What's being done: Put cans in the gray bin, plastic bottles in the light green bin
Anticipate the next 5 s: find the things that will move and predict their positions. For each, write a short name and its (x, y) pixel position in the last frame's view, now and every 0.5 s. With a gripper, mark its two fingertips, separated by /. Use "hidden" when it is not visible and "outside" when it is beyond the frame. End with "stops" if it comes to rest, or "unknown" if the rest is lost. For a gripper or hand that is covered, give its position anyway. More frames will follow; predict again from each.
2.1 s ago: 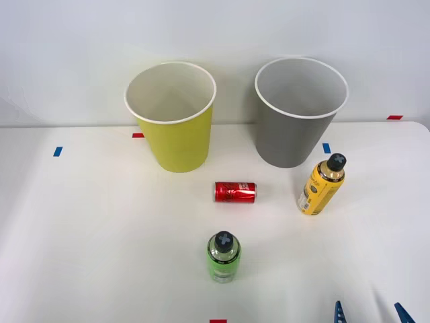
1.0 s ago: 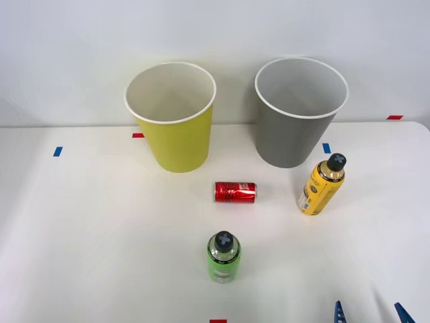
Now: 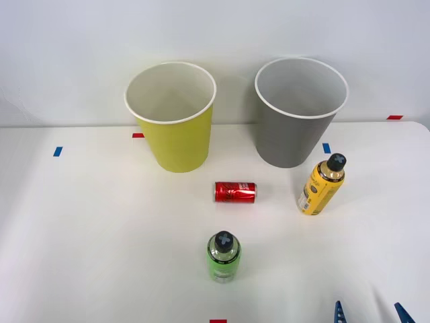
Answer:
yellow plastic bottle with black cap: (322, 186) (322, 186) (322, 186) (322, 186) (322, 186) (322, 186) (322, 186) (322, 186) (323, 185) (325, 185) (331, 184)
robot's right gripper: (341, 305)/(395, 307) (341, 305)/(395, 307) (341, 305)/(395, 307) (339, 305)/(393, 308) (337, 287)/(391, 285) (331, 255)/(382, 252) (318, 213)/(365, 209) (311, 191)/(356, 188) (309, 175)/(353, 173) (308, 171)/(351, 169) (319, 169)/(339, 168)

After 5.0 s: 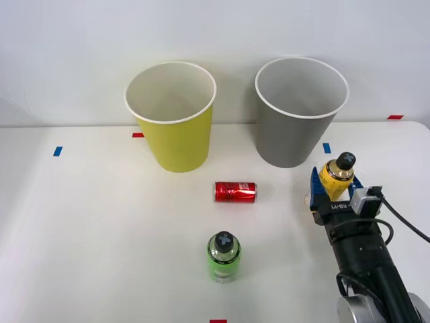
yellow plastic bottle with black cap: (331, 184) (330, 191) (327, 186) (314, 146) (276, 96) (221, 51) (184, 35) (166, 36) (165, 53) (173, 124) (179, 135)
robot's right gripper: (319, 169)/(339, 168) (324, 175)/(332, 174) (318, 173)/(327, 171) (308, 142)/(318, 140) (272, 78)/(281, 76) (215, 35)/(224, 34) (169, 12)/(178, 11) (153, 21)/(163, 19) (139, 26)/(172, 16) (135, 29)/(182, 12) (151, 43)/(197, 21)

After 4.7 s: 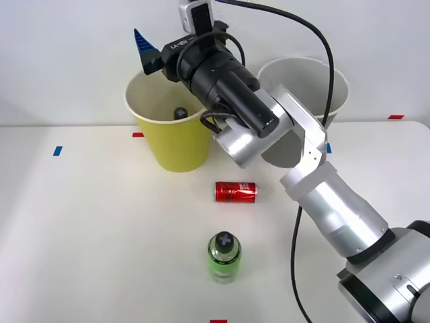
robot's right gripper: (138, 30)/(184, 12) (162, 52)/(207, 31) (209, 74)/(258, 55) (263, 117)/(312, 105) (298, 166)/(345, 157) (313, 195)/(360, 192) (319, 206)/(365, 206) (321, 234)/(370, 235) (320, 258)/(372, 257) (321, 278)/(377, 280) (307, 293)/(361, 293)

